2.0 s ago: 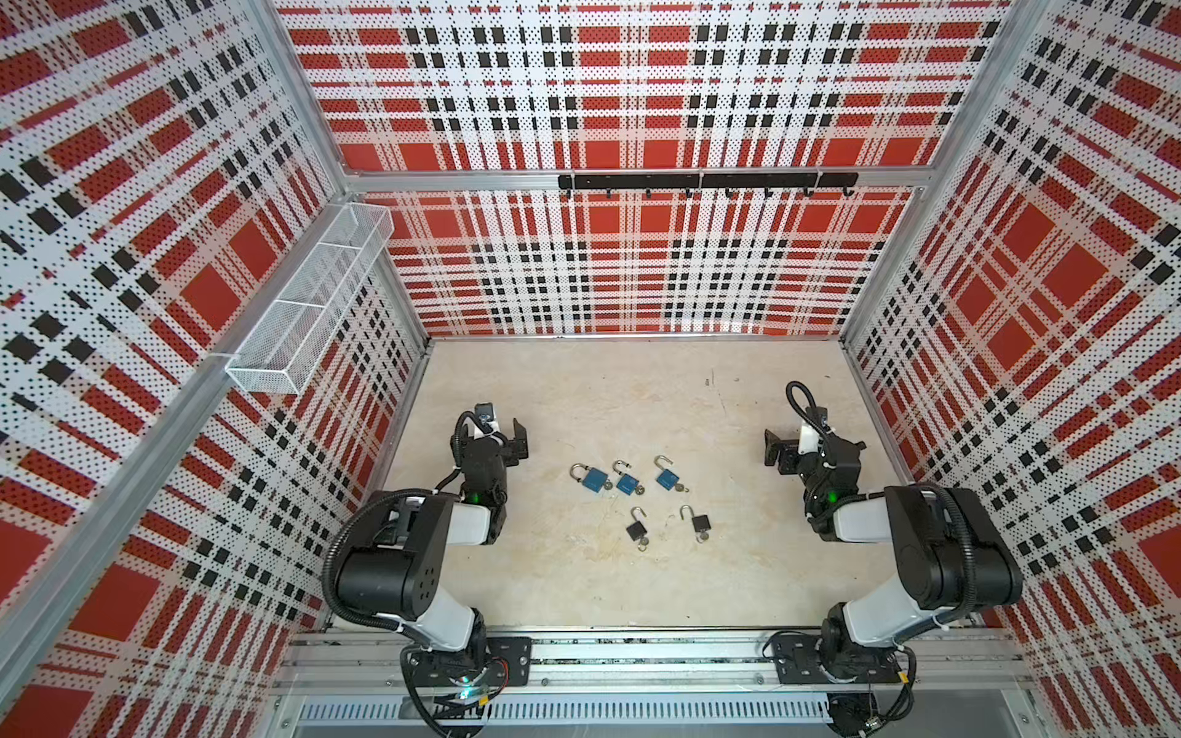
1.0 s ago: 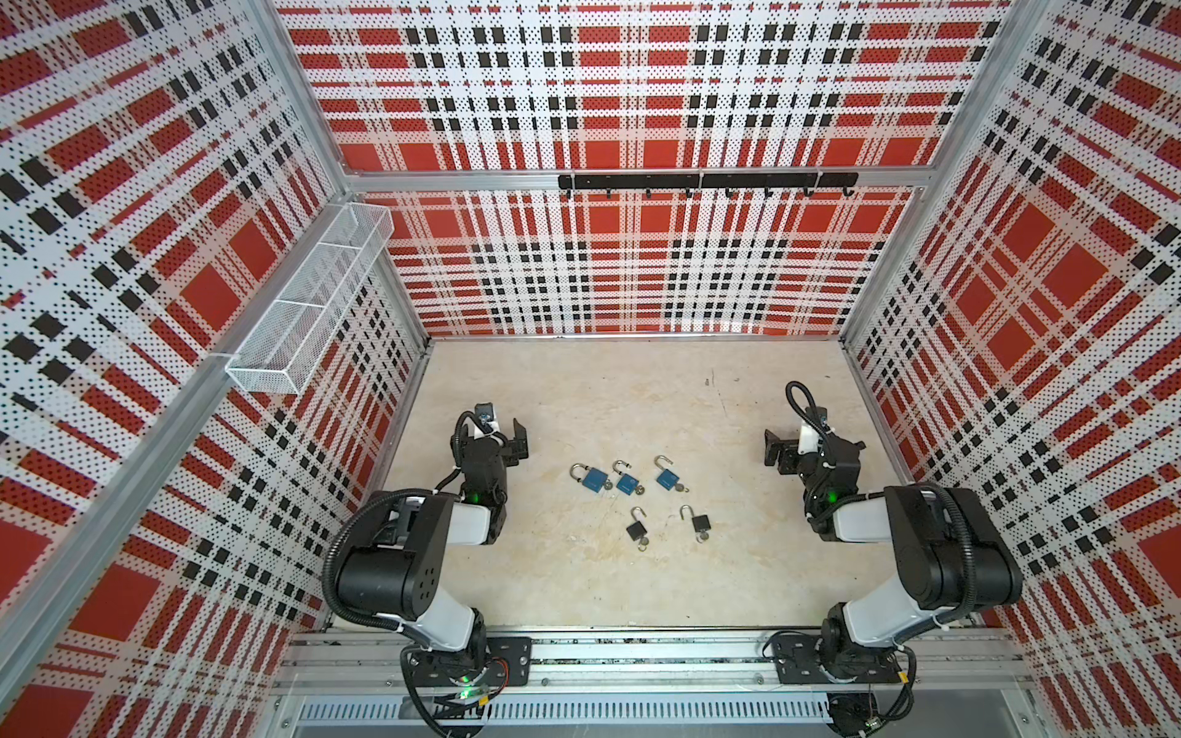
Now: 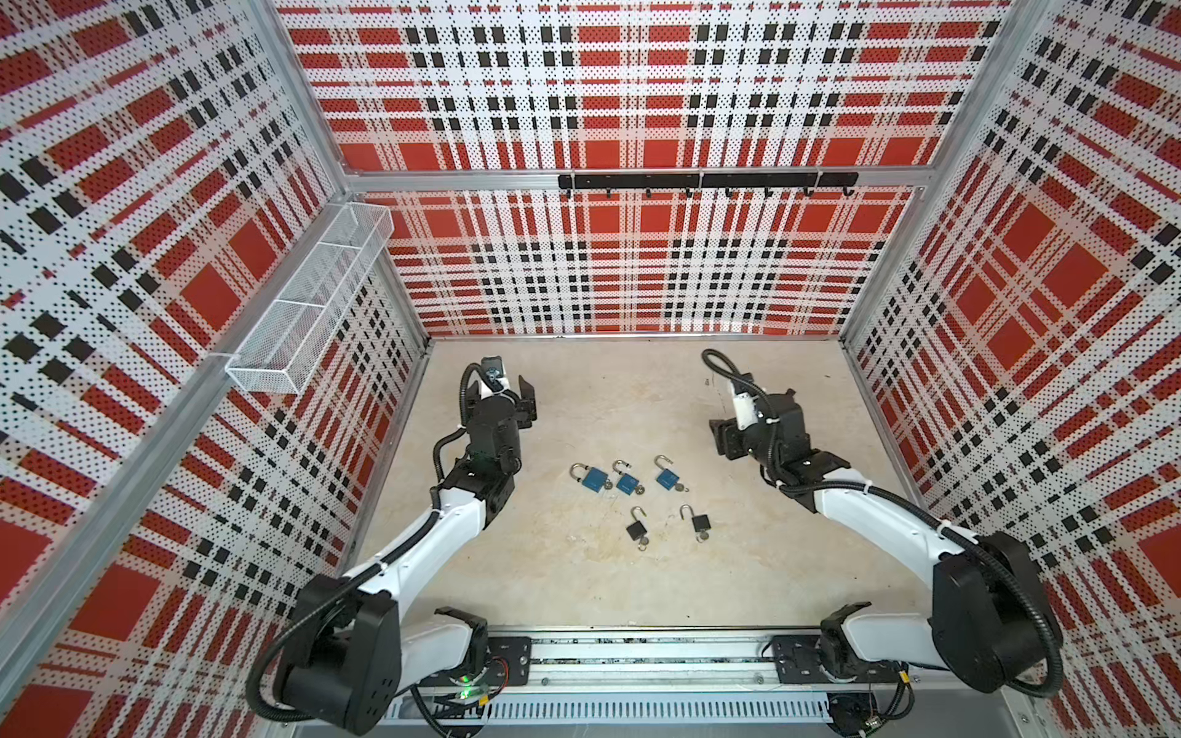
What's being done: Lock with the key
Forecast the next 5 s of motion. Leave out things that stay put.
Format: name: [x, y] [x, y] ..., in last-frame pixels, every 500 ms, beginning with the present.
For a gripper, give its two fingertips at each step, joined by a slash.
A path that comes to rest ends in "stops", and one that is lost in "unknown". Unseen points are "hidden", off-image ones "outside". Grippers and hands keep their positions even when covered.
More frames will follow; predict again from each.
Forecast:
robot's left gripper: [479, 384]/[519, 380] [509, 415]/[546, 411] [513, 423]/[548, 417] [517, 425]/[551, 419] [519, 425]/[553, 420] [519, 426]/[553, 420] [520, 426]/[553, 421] [543, 437]/[568, 433] [600, 455]/[623, 452] [631, 453]/[648, 449] [642, 456]/[655, 451]
robot's right gripper: [712, 423]/[740, 414] [670, 468]/[691, 457] [660, 475]/[678, 465] [659, 483]/[676, 472] [661, 486]/[677, 476] [661, 485]/[675, 475] [662, 484]/[674, 475] [662, 476]/[674, 466] [656, 483]/[667, 472] stops

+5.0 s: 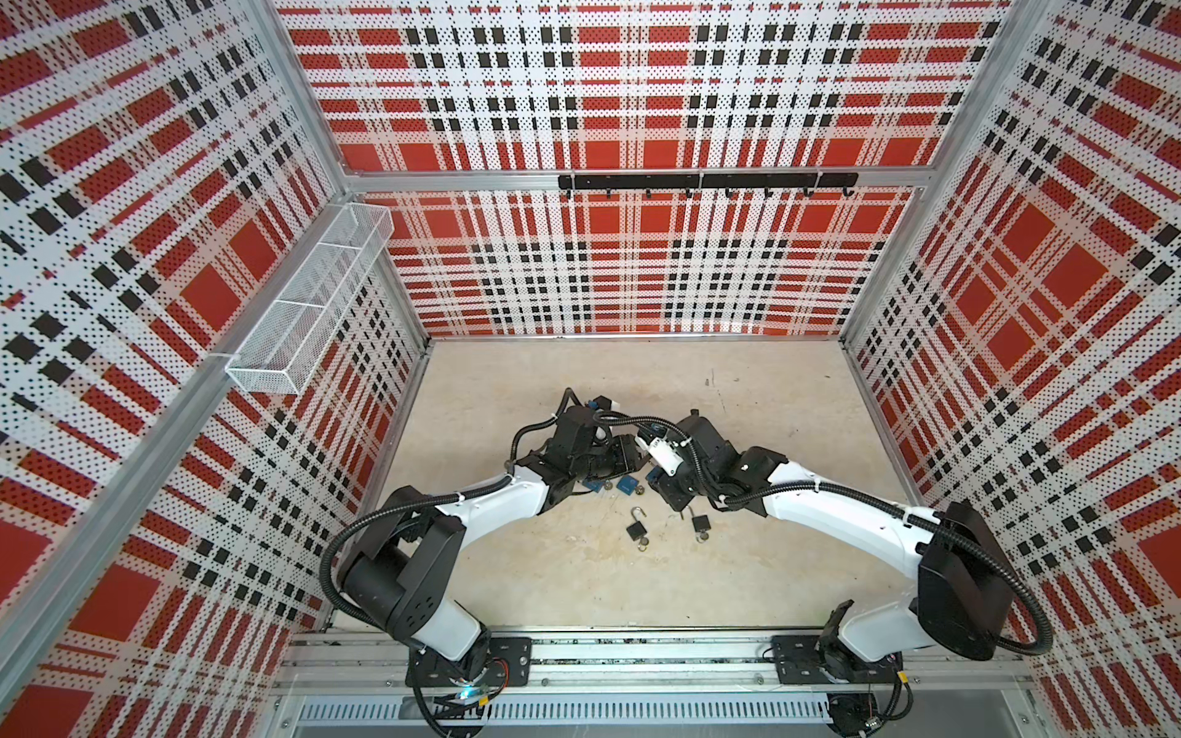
blue padlock: [653, 470] [653, 470] [653, 469] [652, 462] [655, 439] [657, 439] [657, 439] [657, 439] [657, 437] [657, 438] [657, 448]
robot's left gripper: [642, 456]/[655, 451] [649, 454]/[658, 451] [659, 448]/[660, 448] [653, 443]/[654, 442] [648, 418]/[649, 417] [651, 420]/[652, 419] [652, 420]/[653, 419] [652, 418]/[652, 417] [652, 416]/[653, 415] [639, 414]/[647, 404] [625, 403]/[639, 401]
robot's right gripper: [651, 484]/[663, 472] [650, 482]/[662, 470] [653, 481]/[664, 469] [644, 469]/[663, 450] [668, 451]/[684, 439] [660, 447]/[672, 437] [656, 443]/[665, 435] [657, 443]/[663, 438] [656, 441]/[660, 437] [658, 444]/[661, 441] [660, 459]/[663, 456]

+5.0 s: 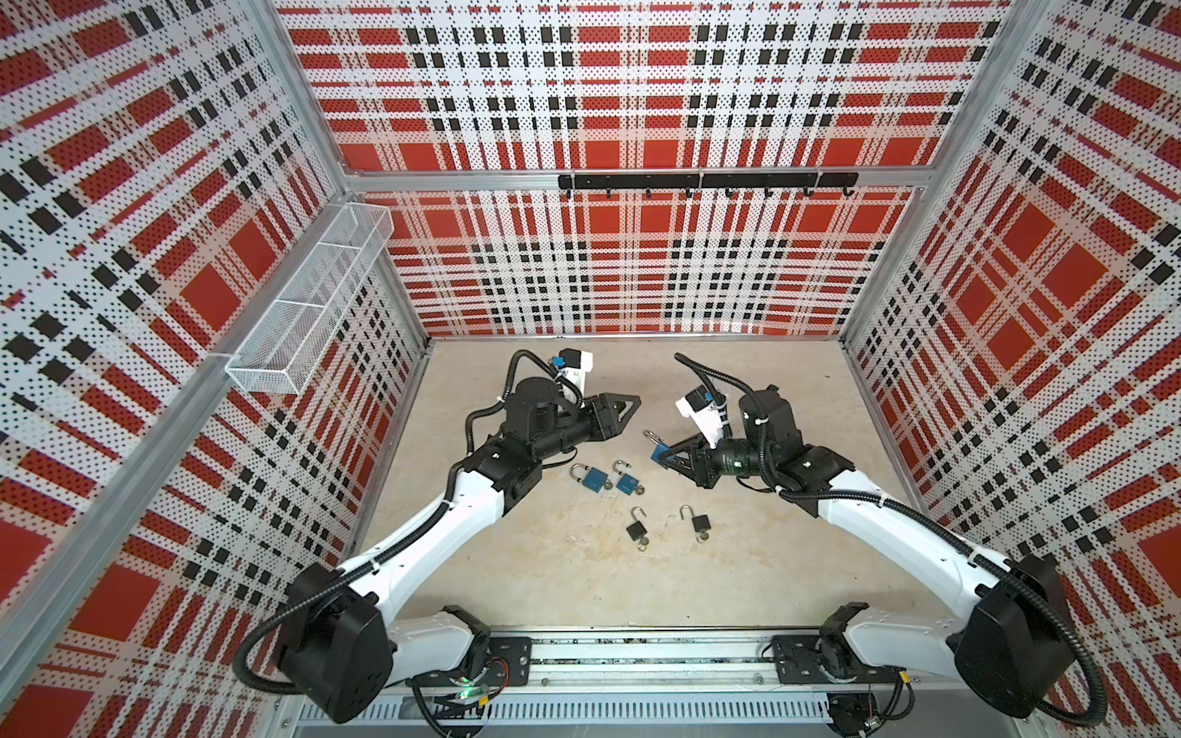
robot's left gripper: [625, 403]/[639, 401] [648, 420]/[657, 421] [645, 427]/[653, 427] stops

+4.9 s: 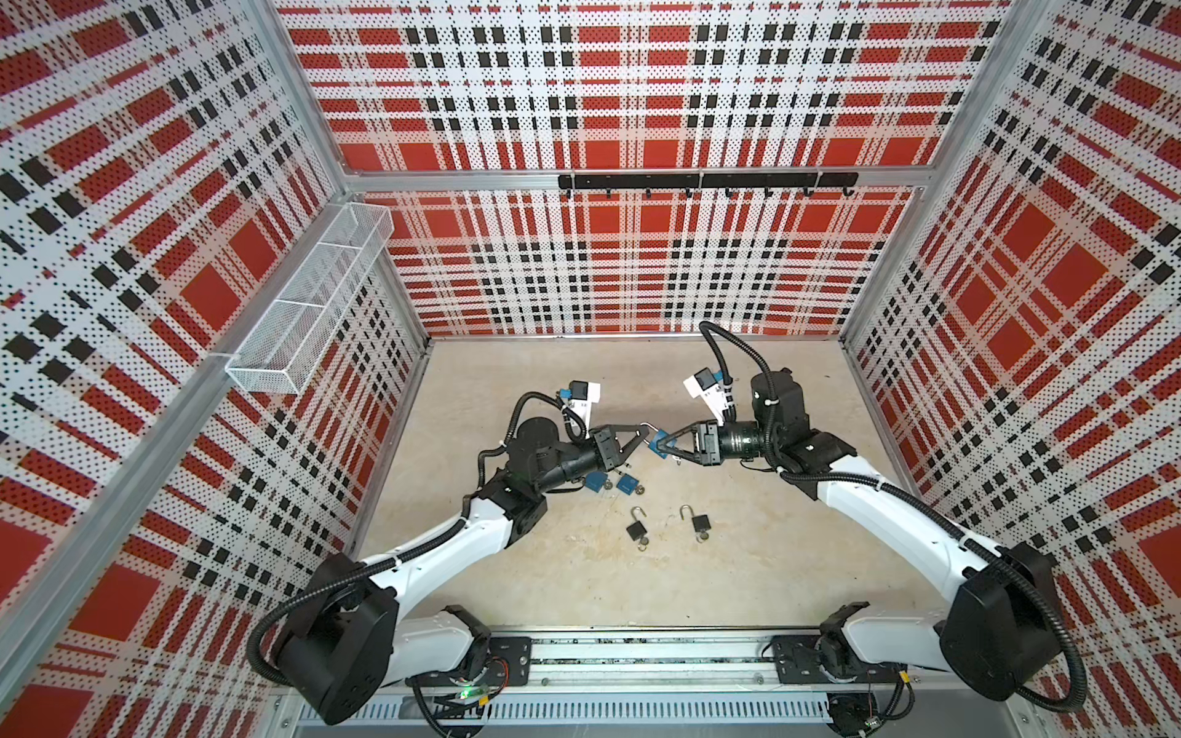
robot's left gripper: [648, 434]/[649, 433] [650, 435]/[652, 435] [649, 437]/[650, 437] [651, 439]/[653, 439] [653, 438]/[654, 437] [650, 434]/[651, 433] [649, 433]/[653, 432] [650, 433]/[651, 433] [655, 445]/[657, 445] [633, 426]/[634, 426] [627, 419]/[628, 419]

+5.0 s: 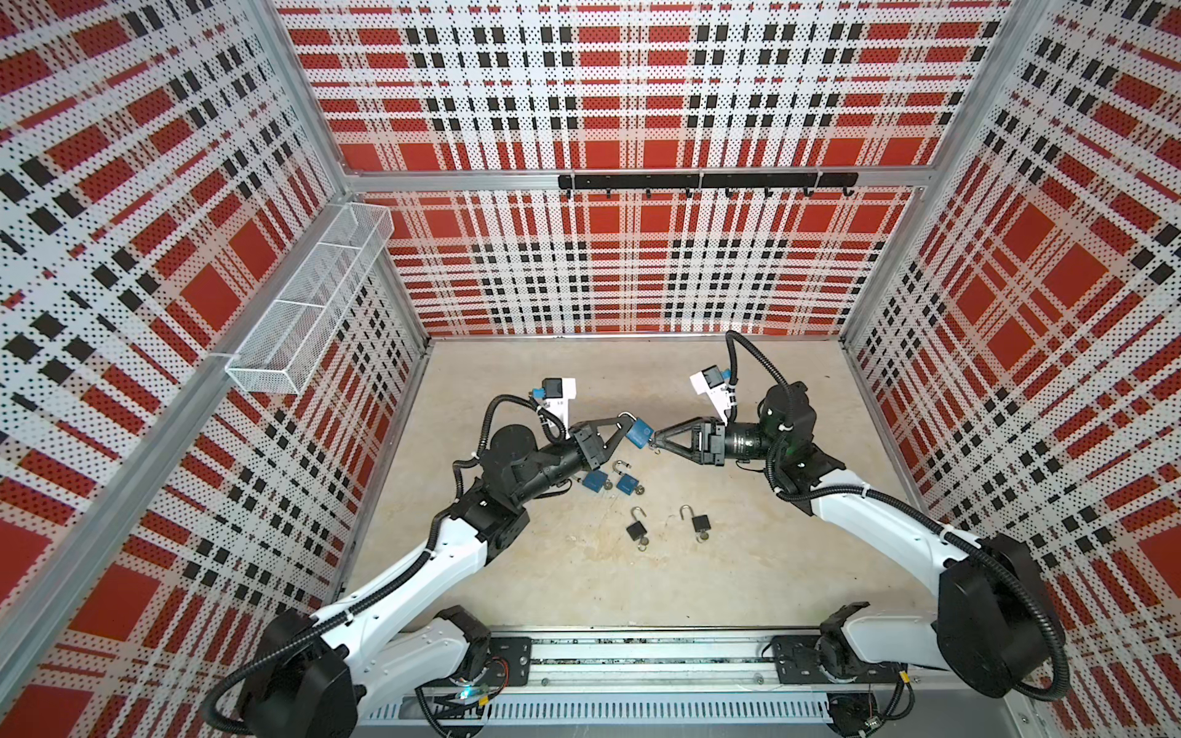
blue padlock: [637, 430] [638, 430] [638, 428] [616, 411] [623, 426] [652, 446] [683, 454] [700, 458] stops
small silver key: [653, 446] [655, 445] [653, 441] [651, 440] [682, 436] [713, 438] [729, 446] stops
robot's left gripper: [627, 419]/[628, 419] [630, 419]/[631, 419] [630, 417]/[631, 417] [607, 402]/[608, 402] [606, 408]/[607, 408] [674, 439]/[676, 439] [702, 450]/[704, 449] [699, 452]/[701, 452] [698, 450]/[699, 449] [681, 450]/[693, 448] [656, 432]/[669, 430]
robot's right gripper: [656, 440]/[656, 438] [654, 441]/[654, 439] [653, 440]/[653, 440] [654, 443]/[654, 443] [684, 436]/[684, 436] [740, 441]/[740, 442] [745, 455]/[745, 455] [741, 455]/[741, 455] [739, 452]/[740, 452] [739, 452]/[739, 452] [727, 455]/[727, 455]

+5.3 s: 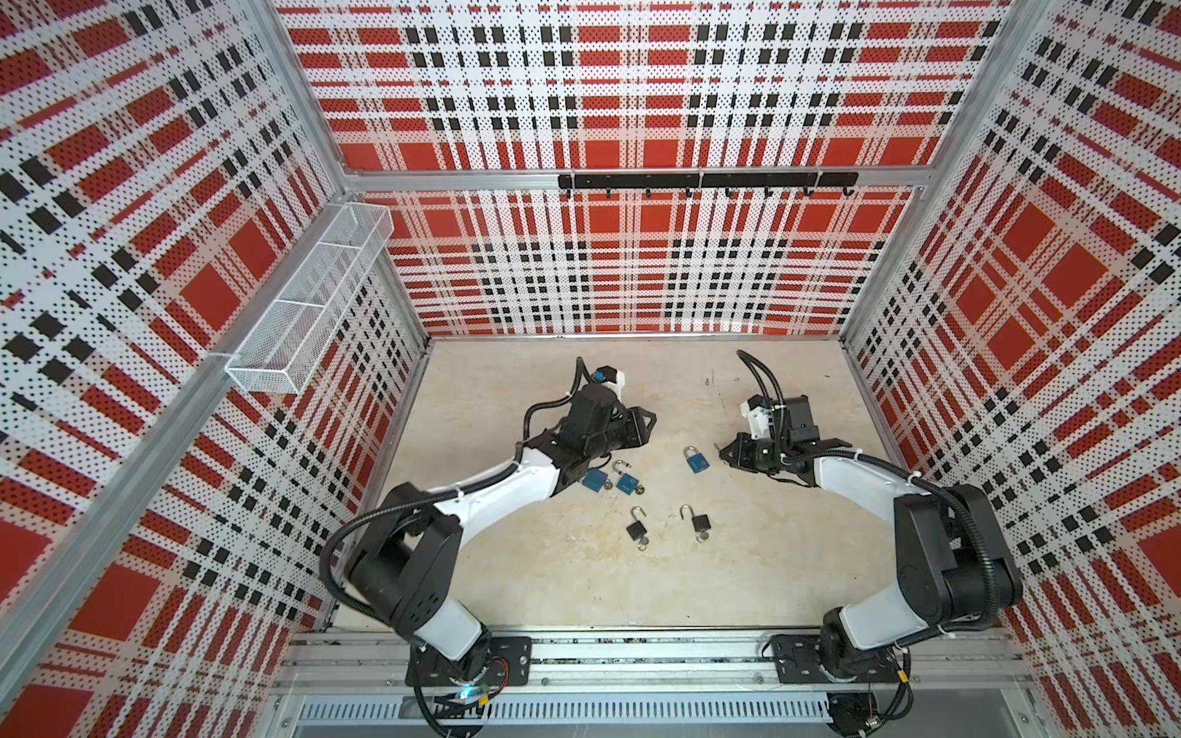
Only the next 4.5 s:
robot's left gripper: [639, 419]/[653, 417] [616, 429]/[631, 427] [614, 426]/[629, 424] [610, 429]/[625, 426] [601, 437]/[616, 434] [594, 441]/[609, 438] stops
robot's right gripper: [721, 454]/[721, 454] [709, 454]/[709, 454] [705, 452]/[709, 453] [708, 442]/[715, 444] [697, 501]/[710, 499] [695, 530]/[712, 526] [693, 525]/[710, 521] stops

